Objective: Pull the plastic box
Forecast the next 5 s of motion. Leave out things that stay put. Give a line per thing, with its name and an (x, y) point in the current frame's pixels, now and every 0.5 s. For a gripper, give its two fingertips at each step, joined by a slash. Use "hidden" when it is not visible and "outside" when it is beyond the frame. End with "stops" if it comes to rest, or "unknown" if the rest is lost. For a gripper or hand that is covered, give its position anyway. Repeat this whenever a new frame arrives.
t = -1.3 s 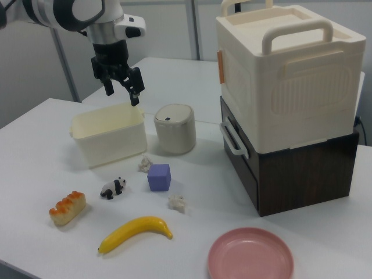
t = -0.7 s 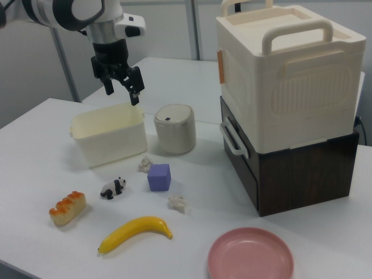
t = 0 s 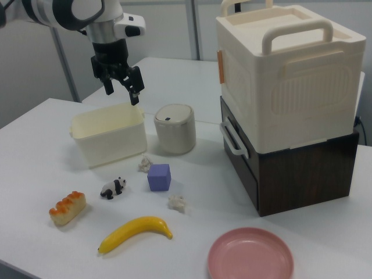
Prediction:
cream plastic box: (109, 134) (109, 134) (109, 134) (109, 134) (109, 134) (109, 134) (109, 134) (109, 134) (109, 135) (111, 139) (114, 143)
gripper: (135, 104)/(112, 94) (134, 103)/(111, 94) (125, 103)/(101, 95) (123, 96)/(98, 93) (117, 106)/(90, 113) (114, 113)/(90, 124) (117, 119)/(94, 129) (120, 124)/(97, 135) (121, 129)/(98, 140) (123, 136)/(99, 147) (128, 141)/(104, 152)

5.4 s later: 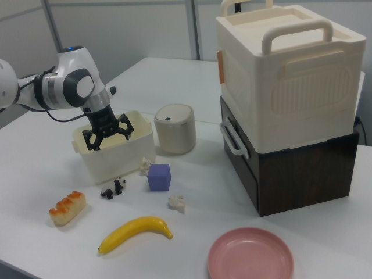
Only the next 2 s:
gripper: (129, 145)/(104, 156) (132, 152)/(107, 164) (132, 152)/(107, 164) (126, 131)/(100, 138) (126, 109)/(104, 106)

